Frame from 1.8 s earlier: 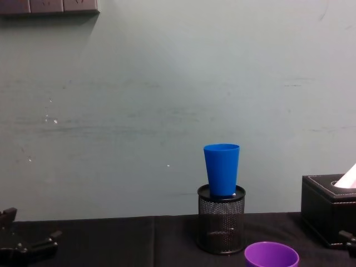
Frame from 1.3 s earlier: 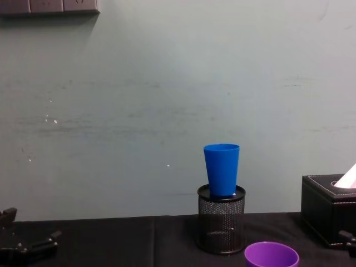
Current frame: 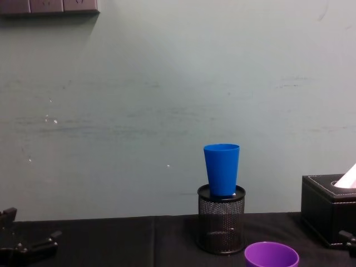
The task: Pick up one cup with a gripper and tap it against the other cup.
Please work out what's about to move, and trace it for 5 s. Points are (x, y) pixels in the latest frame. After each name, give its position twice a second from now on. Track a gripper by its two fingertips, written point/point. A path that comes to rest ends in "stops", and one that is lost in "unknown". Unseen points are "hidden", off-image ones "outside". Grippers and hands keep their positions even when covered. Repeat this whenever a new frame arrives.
purple plastic cup: (271, 261) (271, 261) (271, 261) (271, 261) (271, 261) (271, 261) (271, 261) (271, 261) (270, 254) (267, 236) (264, 217)
robot's right gripper: (343, 237)/outside (343, 237)/outside (343, 237)/outside (343, 237)/outside (345, 237)/outside outside outside/(337, 256) outside/(299, 259) outside/(278, 257) outside/(272, 255) (241, 217)/(266, 200)

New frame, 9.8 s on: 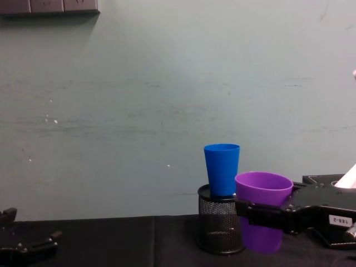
purple plastic cup: (263, 211) (263, 211) (263, 211) (250, 204) (237, 193) (233, 185) (231, 182) stops
robot's right gripper: (238, 206)/(263, 190) (238, 206)/(263, 190) (238, 206)/(263, 190) (229, 200)/(253, 185) (215, 188)/(238, 176) (214, 180)/(237, 171) (211, 177)/(236, 168) stops

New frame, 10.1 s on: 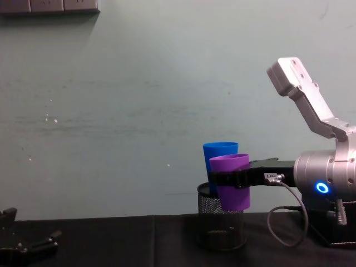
purple plastic cup: (231, 181) (231, 181) (231, 181) (231, 181) (232, 186) (236, 206) (245, 226) (254, 245) (260, 257) (263, 257) (265, 257)
robot's right gripper: (212, 176)/(236, 168) (212, 176)/(236, 168) (212, 176)/(236, 168) (212, 176)/(236, 168) (213, 173)/(237, 165) (214, 201)/(239, 190) (236, 237)/(265, 224) (236, 254)/(265, 240) (231, 258)/(269, 239) (238, 212)/(280, 194) (316, 209)/outside

